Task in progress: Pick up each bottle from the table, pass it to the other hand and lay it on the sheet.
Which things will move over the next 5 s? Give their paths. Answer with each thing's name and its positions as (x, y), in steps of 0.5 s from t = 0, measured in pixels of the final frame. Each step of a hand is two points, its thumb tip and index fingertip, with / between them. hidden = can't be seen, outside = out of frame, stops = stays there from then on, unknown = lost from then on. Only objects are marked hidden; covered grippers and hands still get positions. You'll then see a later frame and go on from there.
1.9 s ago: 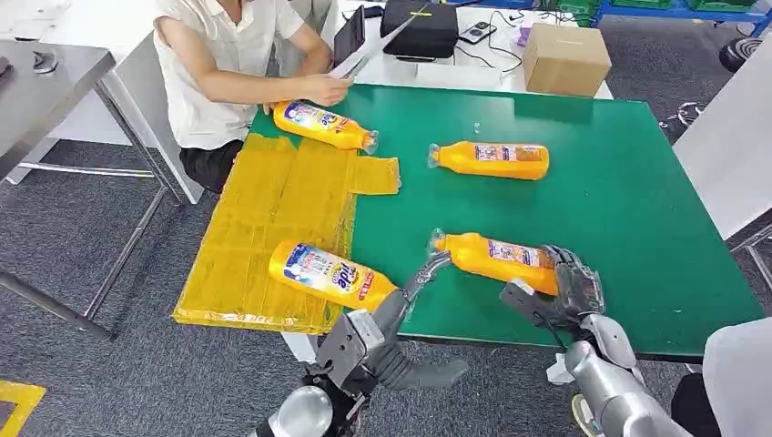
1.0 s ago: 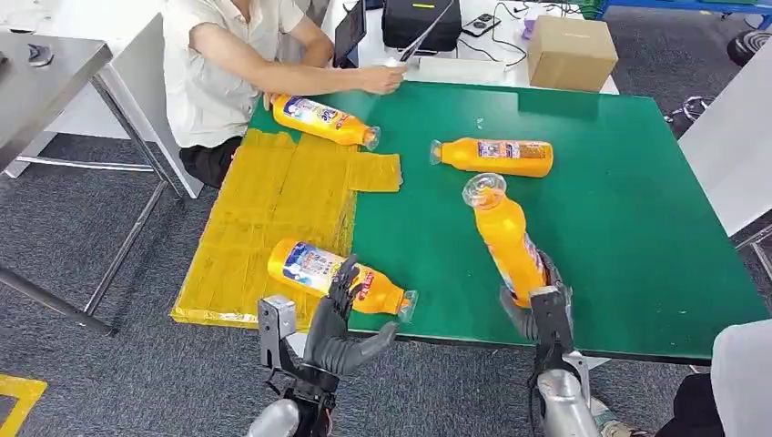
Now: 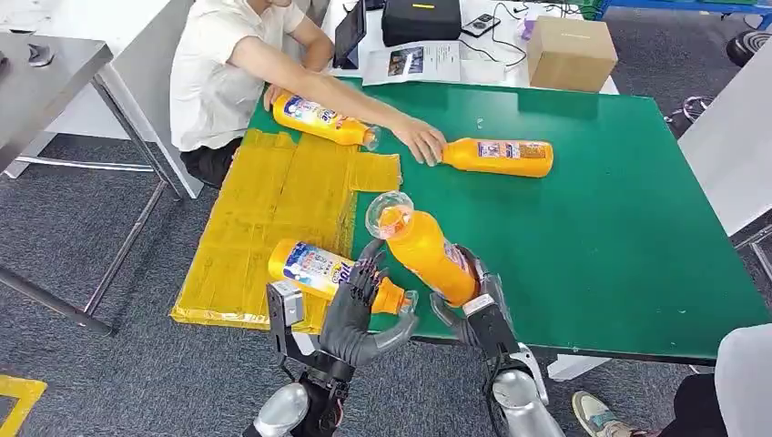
orange detergent bottle: (428, 252) (406, 252) (384, 252) (362, 252) (347, 270) (305, 279) (338, 291) (326, 276) (315, 262) (311, 257) (319, 260)
orange detergent bottle: (496, 157) (499, 186) (503, 216) (507, 245) (505, 276) stops
orange detergent bottle: (338, 278) (338, 278) (338, 278) (338, 278) (338, 278) (305, 190) (314, 153) (313, 149) (313, 144) stops
left robot hand: (415, 317)/(382, 240) (409, 301)/(366, 239) (404, 284)/(349, 239) (398, 267)/(333, 238) (385, 290)/(314, 252) (343, 299)/(270, 261) (337, 326)/(363, 264) (339, 302)/(357, 251) (342, 279)/(351, 237) (343, 268)/(347, 229) (351, 273)/(362, 230)
right robot hand: (432, 296)/(458, 245) (412, 300)/(437, 247) (392, 305)/(415, 248) (372, 309)/(393, 250) (361, 342)/(385, 260) (417, 348)/(446, 267) (427, 327)/(469, 254) (418, 321)/(462, 247) (410, 314)/(455, 241) stops
human hand (seated person's right) on the left: (433, 146)/(445, 147) (435, 174)/(446, 177) (436, 202)/(447, 207) (438, 229)/(448, 237) (396, 237)/(408, 255) (298, 156)/(309, 175) (318, 118)/(329, 140) stops

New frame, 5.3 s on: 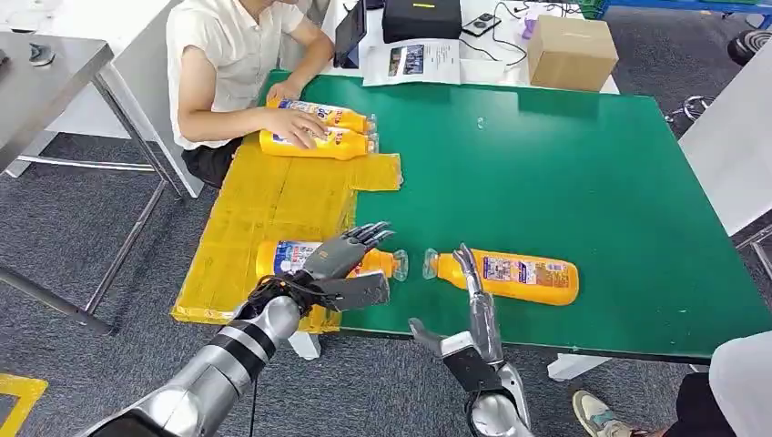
orange detergent bottle: (328, 263) (328, 263) (328, 264) (316, 225) (300, 182) (299, 172) stops
orange detergent bottle: (505, 276) (505, 276) (505, 276) (505, 276) (505, 276) (505, 276) (502, 271) (499, 263) (503, 256) (499, 249) (478, 244)
printed white paper: (413, 64) (413, 64) (413, 64) (413, 64) (413, 64) (412, 64) (410, 67) (413, 58) (410, 83) (398, 102) (395, 99)
left robot hand: (368, 282)/(394, 232) (393, 302)/(418, 230) (394, 317)/(358, 224) (376, 330)/(321, 231) (389, 354)/(351, 248) (436, 366)/(411, 263) (450, 366)/(428, 265) (454, 365)/(433, 264) (457, 365)/(434, 264) (431, 346)/(397, 256) (416, 340)/(379, 260)
right robot hand: (411, 320)/(457, 251) (413, 326)/(461, 257) (484, 342)/(509, 277) (530, 347)/(547, 283) (554, 339)/(575, 279) (539, 313)/(558, 253) (528, 299)/(542, 239) (522, 290)/(532, 234) (527, 290)/(535, 242) (507, 292)/(528, 249) (475, 292)/(505, 252)
human hand (seated person's right) on the left: (318, 121)/(329, 135) (320, 121)/(330, 135) (333, 166)/(335, 182) (328, 204)/(308, 220) (306, 161)/(298, 184) (292, 150)/(288, 179) (279, 179)/(274, 199) (268, 210)/(262, 220) stops
second person's hand: outside outside outside outside outside outside outside (387, 45)/(399, 53) (367, 63)/(381, 69) (391, 89)/(406, 98) (408, 91)/(423, 101)

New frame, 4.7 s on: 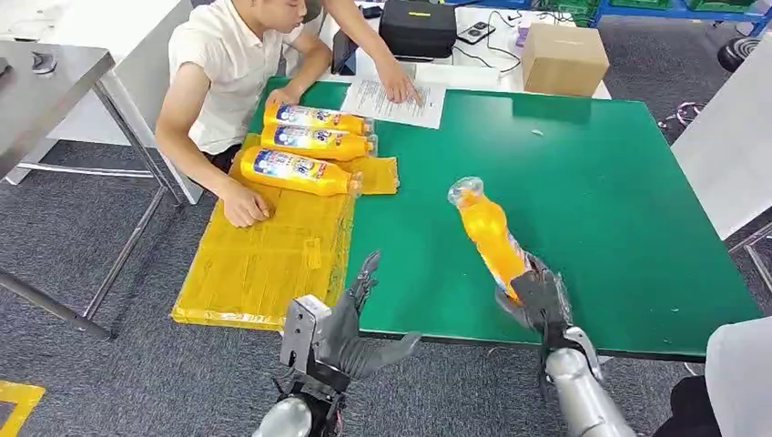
orange detergent bottle: (497, 246) (466, 242) (428, 259) (389, 277) (383, 282) (379, 287) (359, 293) (317, 293) (308, 291) (335, 281) (333, 285)
left robot hand: (419, 336)/(379, 252) (414, 343)/(379, 265) (412, 339)/(379, 271) (412, 329)/(371, 272) (412, 318)/(363, 269) (406, 313)/(353, 269) (389, 319)/(331, 275) (352, 316)/(289, 285) (339, 304)/(298, 249) (339, 309)/(341, 247) (338, 311)/(346, 258)
right robot hand: (497, 293)/(523, 252) (460, 291)/(493, 251) (430, 314)/(456, 264) (405, 339)/(419, 279) (396, 343)/(413, 282) (387, 347)/(407, 281) (375, 360)/(402, 275) (392, 360)/(426, 282) (439, 333)/(493, 272) (478, 303)/(550, 251) (456, 289)/(525, 233)
human hand (seated person's right) on the left: (268, 209)/(262, 218) (269, 208)/(262, 217) (268, 207)/(261, 216) (266, 206)/(259, 215) (265, 205)/(258, 215) (262, 203)/(254, 213) (254, 200)/(247, 211) (241, 198)/(235, 211) (226, 204)/(223, 215) (226, 204)/(223, 215) (224, 158)/(221, 169)
second person's hand: (407, 94)/(422, 103) (409, 89)/(424, 100) (402, 82)/(417, 93) (386, 65)/(395, 77) (352, 25)/(344, 39) (344, 18)/(335, 35) (362, 19)/(355, 33) outside outside outside outside
third person's hand: outside outside outside outside outside outside outside outside outside (748, 147)/(726, 168) (730, 153)/(713, 175)

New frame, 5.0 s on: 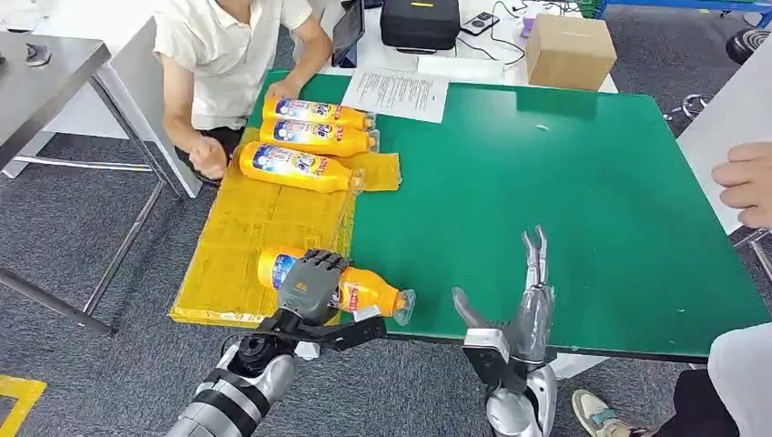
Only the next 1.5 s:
left robot hand: (338, 311)/(346, 258) (347, 297)/(355, 249) (361, 284)/(366, 237) (362, 284)/(369, 238)
right robot hand: (456, 289)/(525, 233) (445, 287)/(510, 230) stops
human hand (seated person's right) on the left: (224, 158)/(221, 169) (268, 49)/(277, 58) (296, 32)/(306, 42) (300, 29)/(310, 41)
human hand (seated person's left) on the right: (293, 98)/(269, 101) (295, 98)/(271, 103) (295, 87)/(273, 87) (302, 39)/(296, 27)
second person's hand: outside (377, 79)/(394, 86) (400, 83)/(416, 94) (380, 81)/(397, 99)
third person's hand: (730, 153)/(713, 175) (738, 148)/(721, 170) (760, 140)/(743, 162) outside

